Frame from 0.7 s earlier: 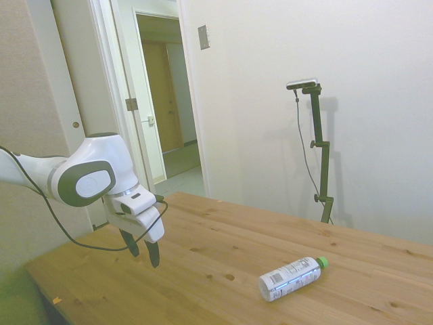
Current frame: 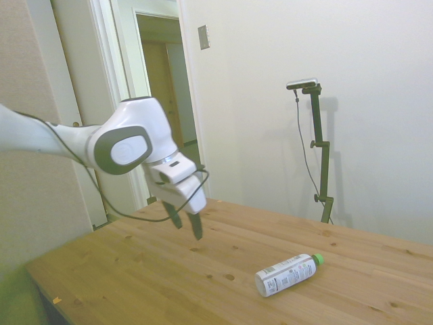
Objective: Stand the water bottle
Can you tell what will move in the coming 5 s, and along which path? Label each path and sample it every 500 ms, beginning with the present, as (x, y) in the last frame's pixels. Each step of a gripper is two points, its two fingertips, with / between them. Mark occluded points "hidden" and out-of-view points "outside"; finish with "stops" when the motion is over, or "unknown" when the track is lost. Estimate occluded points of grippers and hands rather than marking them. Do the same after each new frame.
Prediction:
white bottle with green cap: (288, 275) (287, 274) (287, 274) (286, 274) (286, 274) (284, 274) (280, 274) (274, 267) (267, 237) (269, 205) (278, 195)
gripper: (208, 234)/(189, 224) (274, 233)/(253, 221) (310, 242)/(287, 229) (331, 252)/(308, 239) (325, 264)/(304, 252) (320, 267)/(299, 255) (314, 268)/(299, 259) (305, 261)/(299, 257) (288, 209)/(284, 206) (285, 179)/(282, 176) (286, 169)/(283, 166)

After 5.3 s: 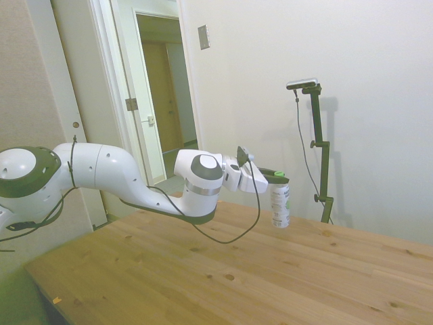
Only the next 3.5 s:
white bottle with green cap: (280, 201) (280, 206) (281, 210) (281, 214) stops
gripper: (285, 181)/(282, 178) (286, 190)/(284, 187) (288, 193)/(283, 188) (290, 187)/(282, 178) (280, 185)/(270, 175) (246, 219)/(234, 212) (229, 228)/(211, 224) (207, 226)/(188, 222)

